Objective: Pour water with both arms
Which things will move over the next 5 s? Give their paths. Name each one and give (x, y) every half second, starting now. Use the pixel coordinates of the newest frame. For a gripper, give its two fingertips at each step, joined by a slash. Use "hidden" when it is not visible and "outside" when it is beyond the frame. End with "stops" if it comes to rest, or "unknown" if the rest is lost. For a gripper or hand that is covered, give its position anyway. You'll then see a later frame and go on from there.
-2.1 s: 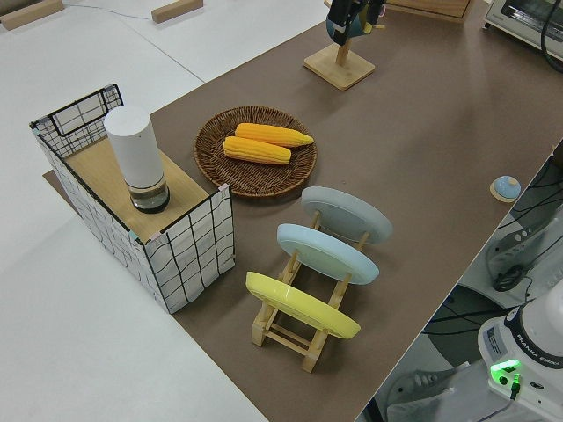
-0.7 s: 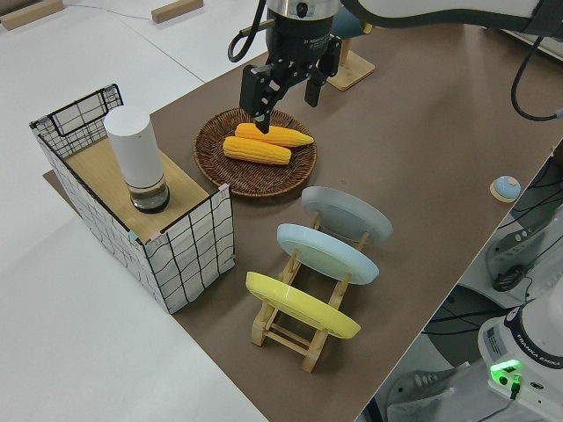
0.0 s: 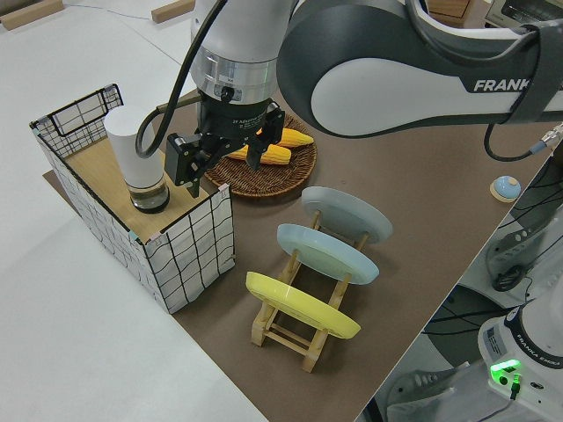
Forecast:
white and clear water bottle: (138, 159) (138, 159) (138, 159) (137, 158) (137, 158) (135, 156) (134, 154) (133, 153) (136, 143) (145, 121) (165, 91)
robot's left gripper: (252, 166)/(196, 191) (211, 161)/(157, 191) (168, 159)/(119, 193) (164, 147)/(116, 179) (161, 146)/(114, 178) (157, 146)/(111, 177) (150, 150)/(118, 173) (149, 151)/(119, 172) (149, 144)/(120, 166) (158, 124)/(128, 147) (177, 88)/(146, 112)
robot's right gripper: outside outside outside/(387, 8) outside/(373, 1) outside outside outside outside outside outside outside

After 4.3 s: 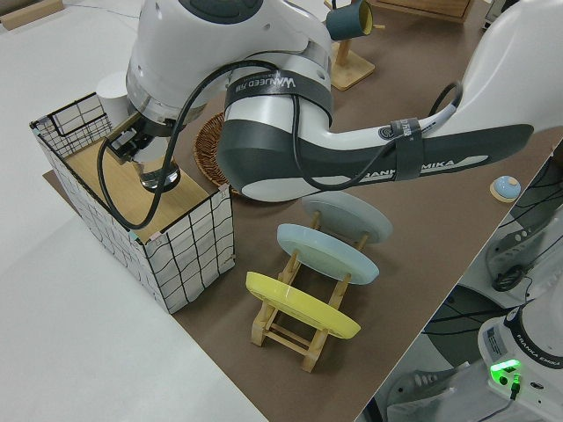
white and clear water bottle: (139, 131) (158, 101) (178, 71) (225, 62) (275, 56) (324, 52) (345, 64) (355, 69) (362, 73) (362, 76) (364, 79)
pink mug: hidden hidden hidden hidden hidden (426, 60) (420, 84) (406, 105) (395, 121) (392, 123) (389, 125)
robot's left gripper: (155, 133)/(125, 156) (170, 100)/(139, 124) (192, 67)/(162, 90) (232, 67)/(207, 89) (287, 58)/(268, 79) (329, 54)/(313, 72) (351, 65)/(335, 82) (361, 74)/(346, 90) (368, 73)/(353, 90) (366, 80)/(351, 97) (366, 80)/(352, 97)
robot's right gripper: outside outside outside outside (441, 21)/(441, 22) (438, 48)/(437, 49) (436, 72)/(435, 72) (421, 93)/(420, 94) (410, 118)/(409, 119) (411, 117)/(401, 119) (418, 94)/(395, 95)

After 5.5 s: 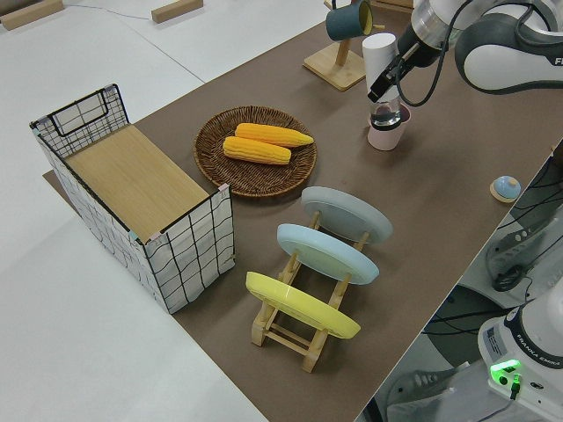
white and clear water bottle: (383, 81) (398, 88) (414, 96) (426, 103) (425, 106) (424, 109) (423, 111) (424, 114) (424, 117) (425, 119) (425, 121)
robot's left gripper: (385, 83)/(370, 98) (416, 86)/(399, 99) (430, 95)/(414, 107) (432, 106)/(415, 118) (431, 111)/(415, 123) (430, 111)/(414, 123) (429, 118)/(413, 129) (430, 121)/(414, 133) stops
robot's right gripper: (450, 29)/(427, 30) outside outside outside outside outside outside outside outside outside outside

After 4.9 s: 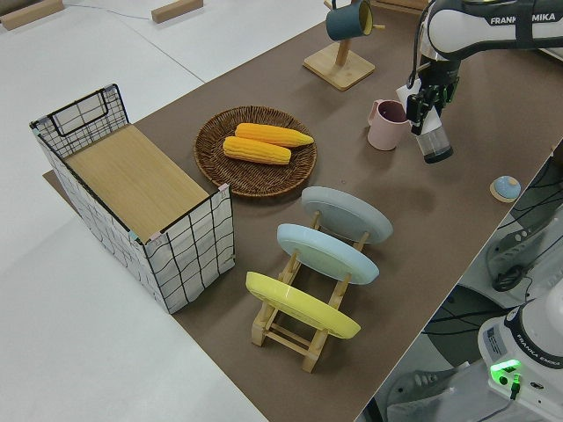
white and clear water bottle: (425, 121) (425, 119) (425, 117) (425, 115) (422, 114) (392, 107) (357, 96) (318, 71) (278, 47) (237, 47) (195, 63)
robot's left gripper: (432, 123)/(416, 134) (431, 123)/(416, 134) (431, 121)/(415, 131) (430, 113)/(415, 124) (426, 116)/(412, 127) (413, 117)/(400, 129) (366, 99)/(354, 115) (334, 51)/(322, 67) (294, 25)/(279, 42) (237, 39)/(216, 56) (199, 68)/(171, 89)

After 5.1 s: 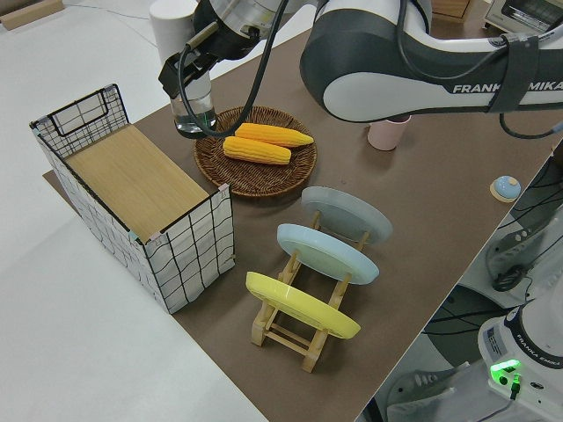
white and clear water bottle: (184, 68) (157, 99) (129, 131) (128, 138) (128, 144) (127, 150) stops
robot's left gripper: (192, 77)/(163, 98) (161, 114)/(130, 135) (144, 130)/(114, 151) (144, 141)/(115, 163) (142, 148)/(112, 170) (146, 139)/(101, 172) (148, 139)/(104, 172) (169, 148)/(125, 179) (201, 144)/(153, 177) (254, 111)/(214, 146) (299, 72)/(266, 100)

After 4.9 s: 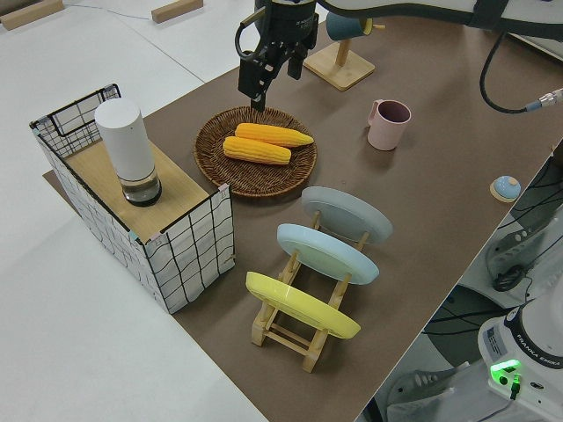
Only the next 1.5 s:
robot's left gripper: (289, 79)/(256, 109) (322, 59)/(289, 81) (342, 50)/(310, 69) (338, 52)/(309, 74)

